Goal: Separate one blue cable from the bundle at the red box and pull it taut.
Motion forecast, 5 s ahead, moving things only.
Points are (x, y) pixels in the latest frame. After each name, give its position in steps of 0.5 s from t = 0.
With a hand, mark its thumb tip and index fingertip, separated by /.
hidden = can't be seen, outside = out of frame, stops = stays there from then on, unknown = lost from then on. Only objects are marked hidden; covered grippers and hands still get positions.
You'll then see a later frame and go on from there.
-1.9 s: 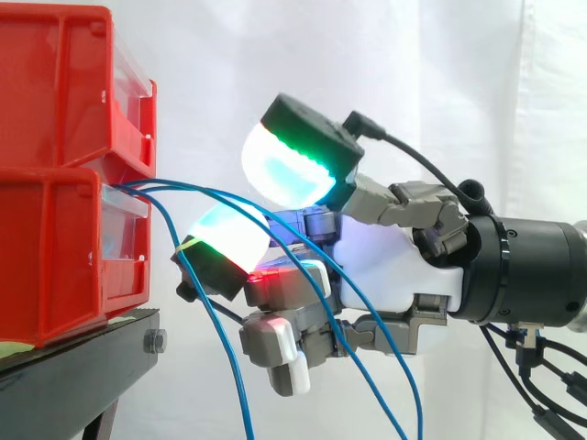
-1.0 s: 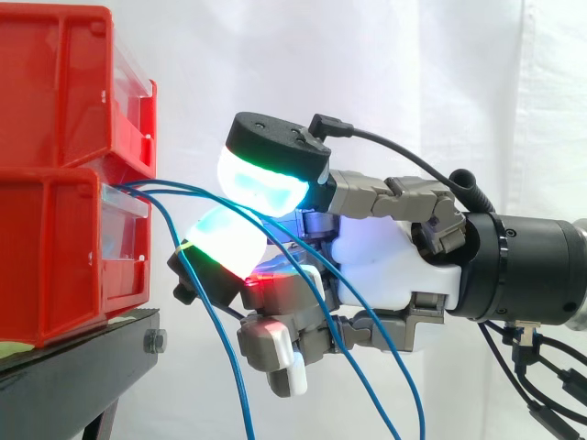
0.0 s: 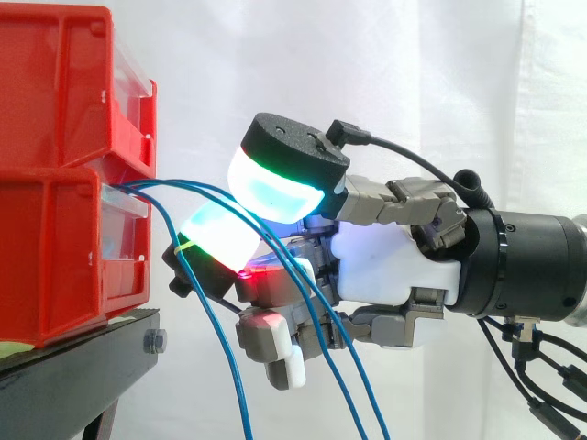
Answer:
blue cable: (289, 254) (295, 222) (295, 218) (295, 239) (310, 238) (326, 236) (340, 230) (353, 217) (365, 203) (374, 171) (382, 164)
blue cable: (282, 258) (337, 230) (342, 228) (295, 252) (280, 257) (265, 263) (258, 266) (265, 265) (276, 263) stops
robot hand with glowing fingertips: (260, 214)/(235, 207) (261, 176)/(237, 169) (266, 175)/(242, 166) (282, 209)/(257, 199) (305, 217)/(280, 206) (327, 226)/(303, 213) (344, 224)/(320, 213) (350, 206)/(326, 199) (350, 184)/(330, 177) (345, 148)/(327, 139) (343, 137)/(327, 127)

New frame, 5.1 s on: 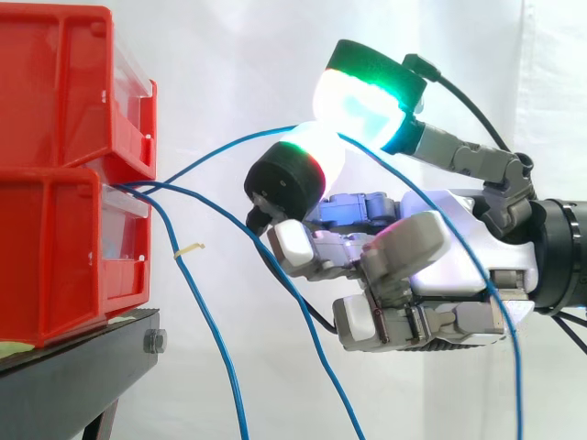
blue cable: (383, 164) (391, 165) (387, 165) (371, 162) (385, 170) (390, 172) (378, 176) (367, 179) (358, 187) (357, 205) (365, 233)
robot hand with glowing fingertips: (343, 137)/(327, 126) (346, 138)/(329, 128) (346, 139)/(329, 129) (344, 143)/(327, 131) (344, 145)/(327, 133) (343, 148)/(325, 136) (340, 153)/(322, 142) (337, 159)/(318, 148) (335, 169)/(317, 159) (339, 190)/(321, 182) (357, 226)/(337, 219)

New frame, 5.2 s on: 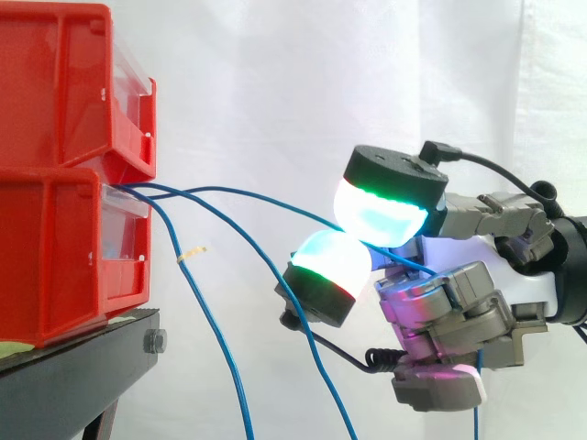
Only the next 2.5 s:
blue cable: (369, 245) (395, 206) (401, 210) stops
robot hand with glowing fingertips: (365, 240)/(344, 234) (423, 213)/(402, 208) (433, 218)/(411, 215) stops

